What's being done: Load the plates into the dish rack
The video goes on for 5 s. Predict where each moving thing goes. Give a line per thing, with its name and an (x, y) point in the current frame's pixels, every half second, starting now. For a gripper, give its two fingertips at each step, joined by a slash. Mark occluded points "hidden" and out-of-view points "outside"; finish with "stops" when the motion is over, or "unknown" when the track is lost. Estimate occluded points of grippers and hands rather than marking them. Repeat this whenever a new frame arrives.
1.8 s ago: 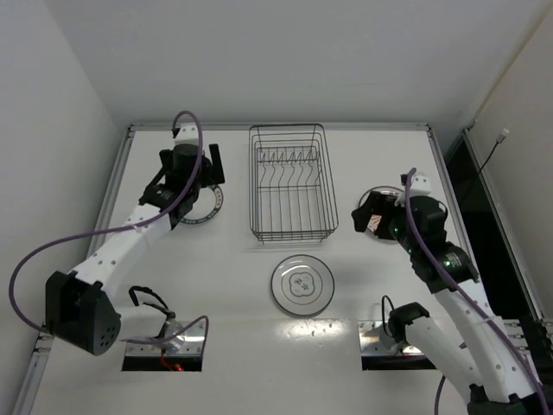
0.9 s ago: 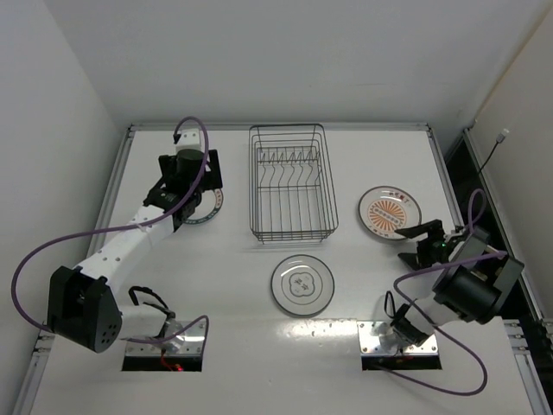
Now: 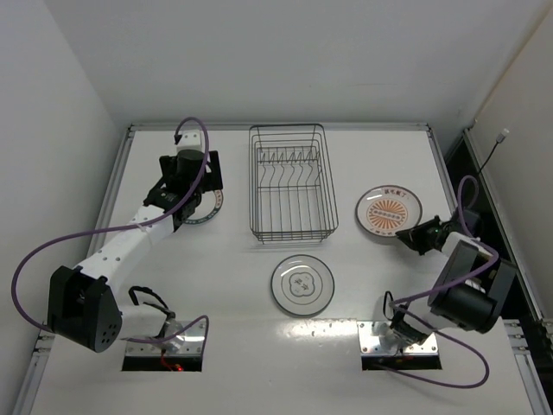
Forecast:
orange sunburst plate: (389, 211) (387, 150) (346, 145) (322, 147) (316, 153) stops
white plate with black clover outline: (302, 285) (302, 285) (302, 285) (302, 285) (302, 285) (302, 285) (301, 285) (304, 280) (322, 228) (325, 154) (305, 145)
right gripper: (396, 232)/(397, 236) (398, 173)/(401, 178) (353, 160)/(356, 163) (321, 158)/(325, 160) (322, 161)/(333, 165) (331, 222)/(349, 230) (328, 284)/(339, 292) (328, 281)/(333, 287) (345, 234)/(348, 239) (338, 163)/(341, 169) (300, 153)/(305, 154)

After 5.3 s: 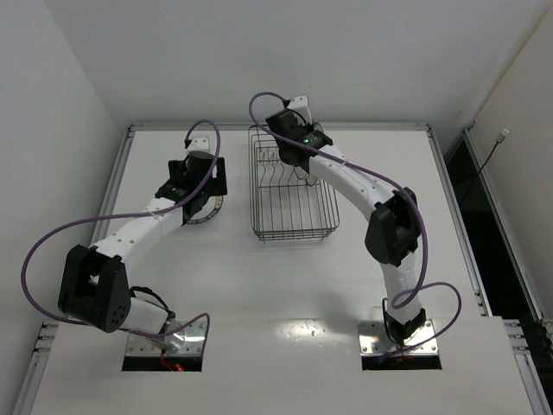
white plate with teal rim: (197, 201) (197, 201) (197, 201) (197, 201) (194, 201) (192, 198) (207, 172) (264, 131) (279, 153) (288, 151) (290, 154)
left gripper: (172, 162)/(221, 158) (173, 162)/(221, 159) (178, 163)/(226, 162) (185, 164)/(231, 165) (206, 184)/(235, 185) (212, 194)/(219, 195) (210, 159)/(216, 160) (257, 116)/(259, 119) (268, 136)/(270, 139) (276, 134)/(277, 138) (280, 135)/(281, 139)
right gripper: (292, 160)/(297, 161) (297, 157)/(303, 158) (305, 159)/(319, 161) (315, 162)/(339, 166) (334, 224)/(353, 226) (341, 271)/(360, 274) (343, 293)/(362, 297) (337, 294)/(356, 297) stops

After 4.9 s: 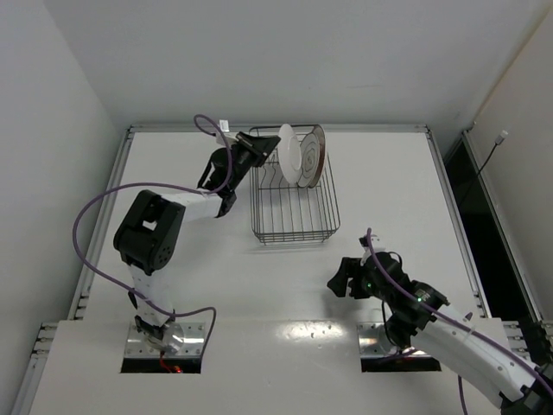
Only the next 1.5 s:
left gripper: (279, 137)/(280, 140) (285, 126)/(289, 130) (252, 138)/(265, 144) (209, 154)/(230, 163)
right gripper: (335, 296)/(354, 298) (337, 293)/(356, 296) (344, 279)/(365, 282) (354, 258)/(377, 263)

